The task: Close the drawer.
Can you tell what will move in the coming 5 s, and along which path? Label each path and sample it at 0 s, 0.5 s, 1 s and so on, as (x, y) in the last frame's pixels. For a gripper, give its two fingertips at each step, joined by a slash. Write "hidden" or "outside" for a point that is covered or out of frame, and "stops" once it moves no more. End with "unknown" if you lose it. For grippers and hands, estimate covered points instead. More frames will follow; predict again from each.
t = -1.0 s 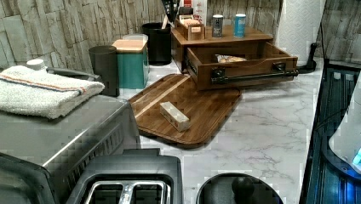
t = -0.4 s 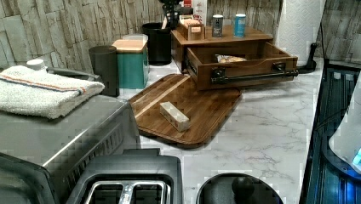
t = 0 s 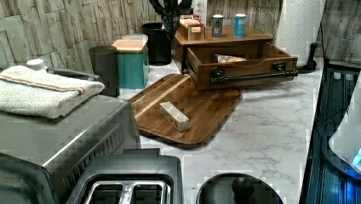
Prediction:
wooden drawer with black handle: (237, 64) (237, 64) (237, 64) (237, 64) (237, 64) (237, 64) (237, 64) (236, 63) (235, 62) (228, 56) (222, 51)
black robot gripper: (170, 43)/(170, 41) (172, 63)/(171, 61) (184, 82)/(183, 79) (194, 85)/(194, 82) (209, 91)/(209, 88) (237, 100)/(235, 97) (248, 94)/(246, 91) (255, 86)/(253, 83) (254, 83)/(253, 81) (245, 75)/(243, 73) (235, 67)/(233, 65)

